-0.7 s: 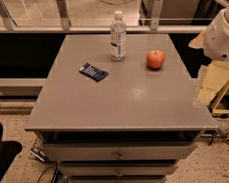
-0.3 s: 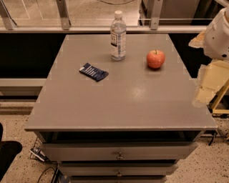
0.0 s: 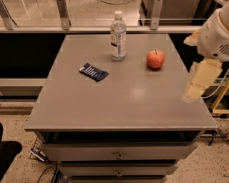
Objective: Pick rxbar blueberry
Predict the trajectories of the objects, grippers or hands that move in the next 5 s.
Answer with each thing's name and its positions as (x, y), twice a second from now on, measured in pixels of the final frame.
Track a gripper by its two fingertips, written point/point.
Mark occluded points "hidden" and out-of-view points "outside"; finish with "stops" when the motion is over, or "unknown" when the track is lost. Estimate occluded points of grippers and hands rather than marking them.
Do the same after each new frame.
robot gripper: (185, 100)/(184, 42) (147, 87)/(158, 38) (120, 80)/(139, 35) (116, 76)/(138, 31) (110, 75)/(132, 32) (101, 77)/(122, 37) (89, 81)/(107, 45) (84, 86)/(101, 51) (82, 90)/(99, 56) (85, 91)/(102, 60) (85, 88)/(99, 63)

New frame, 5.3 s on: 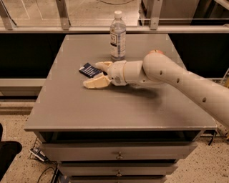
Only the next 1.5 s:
dark blue snack bar: (93, 72) (90, 75) (89, 75) (91, 70)
robot gripper: (84, 84)/(96, 65) (85, 81)/(91, 69) (86, 80)/(91, 69) (90, 74)/(93, 63)

